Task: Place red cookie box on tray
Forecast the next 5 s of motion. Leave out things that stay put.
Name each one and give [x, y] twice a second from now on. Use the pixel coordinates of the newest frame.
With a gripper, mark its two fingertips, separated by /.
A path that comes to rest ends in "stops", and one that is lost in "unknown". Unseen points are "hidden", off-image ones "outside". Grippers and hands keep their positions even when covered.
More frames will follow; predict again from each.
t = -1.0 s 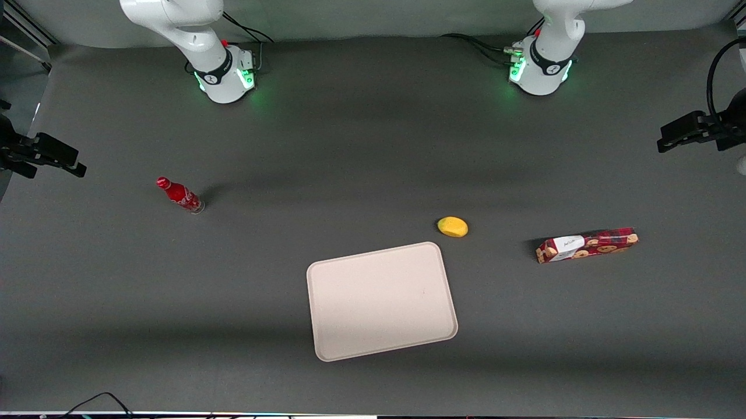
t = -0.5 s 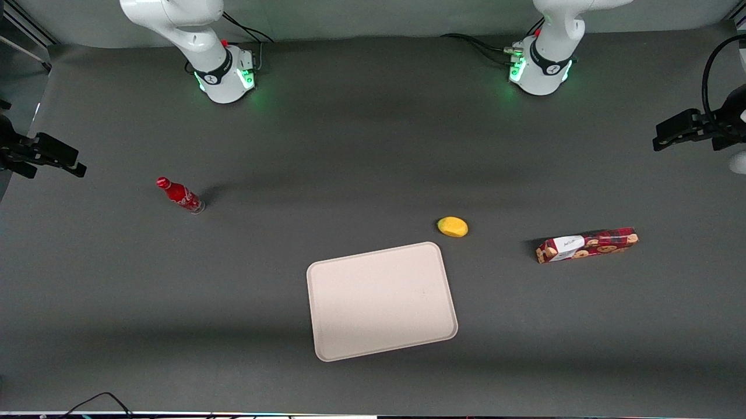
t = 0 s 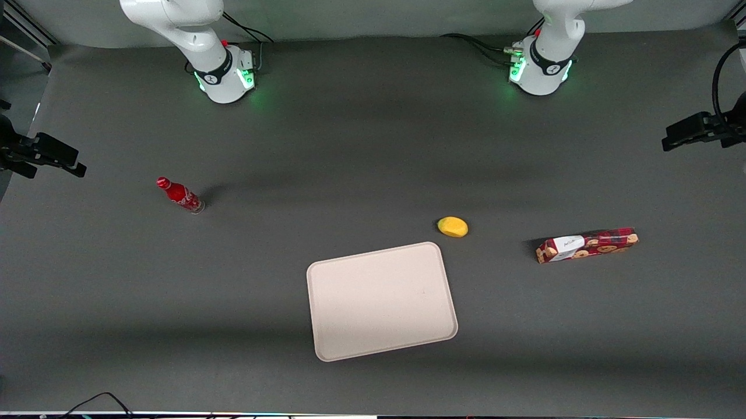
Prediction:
red cookie box: [586, 246] [586, 246] [586, 246] [586, 246] [587, 246] [589, 246] [617, 247] [613, 227] [534, 226] [473, 256] [446, 281]
gripper: [665, 146]/[719, 143] [646, 191]/[675, 156] [619, 251]/[630, 215] [596, 252]/[605, 220] [588, 252]/[594, 227] [589, 248]/[590, 245] [615, 250]/[616, 248] [608, 230]/[610, 228] [526, 225]/[529, 224] [465, 264]/[468, 264] [441, 287]/[443, 286]

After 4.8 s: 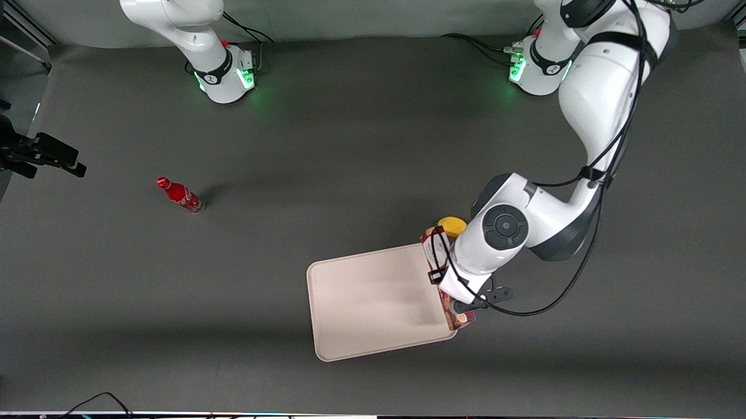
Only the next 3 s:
gripper: [445, 281]/[448, 280] [442, 289]/[445, 288] [438, 287]/[461, 281] [474, 273]/[509, 258] [547, 230]/[589, 214] [679, 139]/[737, 132] [674, 101]/[729, 98]

